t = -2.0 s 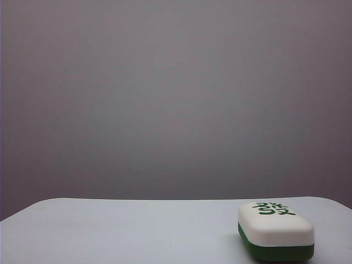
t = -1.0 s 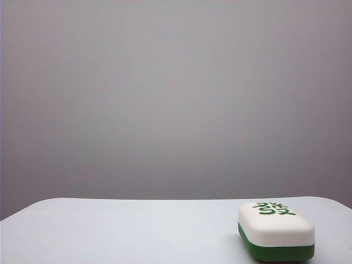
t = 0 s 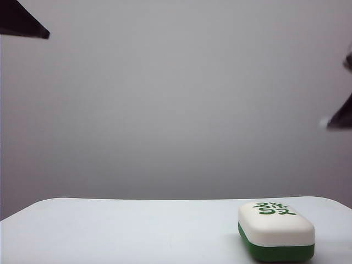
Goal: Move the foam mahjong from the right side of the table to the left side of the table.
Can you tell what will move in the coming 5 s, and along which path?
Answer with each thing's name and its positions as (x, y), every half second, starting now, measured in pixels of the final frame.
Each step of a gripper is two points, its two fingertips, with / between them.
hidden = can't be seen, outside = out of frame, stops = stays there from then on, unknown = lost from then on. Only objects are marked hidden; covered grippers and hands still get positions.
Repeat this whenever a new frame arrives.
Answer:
green and white foam mahjong tile: (276, 232) (276, 232) (273, 232) (247, 237) (214, 233) (197, 235) (142, 236) (163, 219) (147, 234) (143, 237) (139, 238)
robot's left gripper: (45, 34)/(45, 34) (61, 49)/(61, 49) (60, 55)/(60, 55) (61, 53)/(61, 53) (62, 51)/(62, 51) (63, 51)/(63, 51) (64, 49)/(64, 49) (66, 40)/(66, 40) (64, 34)/(64, 34) (55, 9)/(55, 9) (52, 15)/(52, 15)
robot's right gripper: (329, 120)/(329, 120) (317, 205)/(317, 205) (316, 213)/(316, 213) (279, 226)/(279, 226) (234, 223)/(234, 223) (211, 217)/(211, 217) (151, 205)/(151, 205) (170, 177)/(170, 177) (204, 209)/(204, 209) (190, 210)/(190, 210) (166, 225)/(166, 225)

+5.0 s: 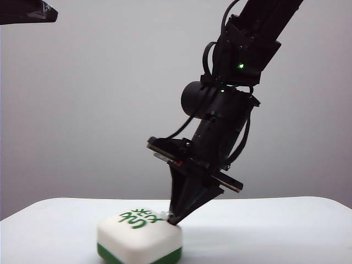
green and white foam mahjong tile: (140, 238) (113, 242) (113, 241) (113, 241) (113, 241) (113, 241) (112, 241) (104, 241) (87, 239) stops
robot's left gripper: (52, 15)/(52, 15) outside outside outside outside outside outside outside outside (28, 2)/(28, 2) (26, 7)/(26, 7)
robot's right gripper: (166, 225)/(166, 225) (122, 235)/(122, 235) (150, 203)/(150, 203) (148, 218)/(148, 218) (142, 225)/(142, 225) (161, 226)/(161, 226) (153, 235)/(153, 235) (144, 232)/(144, 232) (113, 229)/(113, 229) (102, 221)/(102, 221) (106, 188)/(106, 188)

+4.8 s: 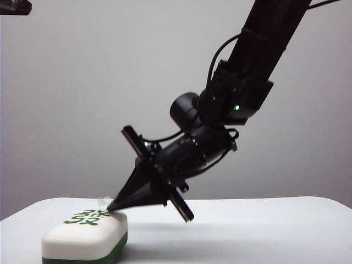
green and white foam mahjong tile: (85, 238) (85, 238) (83, 238) (73, 237) (70, 234) (64, 232) (59, 231) stops
robot's left gripper: (26, 7)/(26, 7) (26, 6)/(26, 6) (26, 6)/(26, 6) (26, 5)/(26, 5) (22, 10)/(22, 10) (21, 11)/(21, 11) (20, 13)/(20, 13) (20, 13)/(20, 13) (20, 19)/(20, 19) (11, 47)/(11, 47) outside
robot's right gripper: (105, 211)/(105, 211) (134, 230)/(134, 230) (118, 246)/(118, 246) (94, 252)/(94, 252) (96, 243)/(96, 243) (90, 235)/(90, 235) (89, 231)/(89, 231) (83, 233)/(83, 233) (113, 224)/(113, 224) (155, 164)/(155, 164) (173, 110)/(173, 110)

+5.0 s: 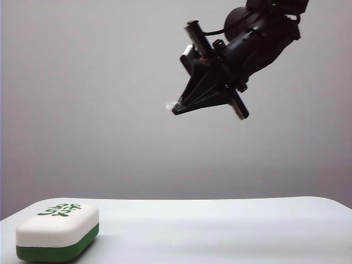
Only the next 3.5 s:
robot's left gripper: outside outside outside (2, 31)/(2, 31) outside outside outside outside
robot's right gripper: (172, 110)/(172, 110) (189, 91)/(189, 91) (233, 31)/(233, 31) outside outside outside outside outside

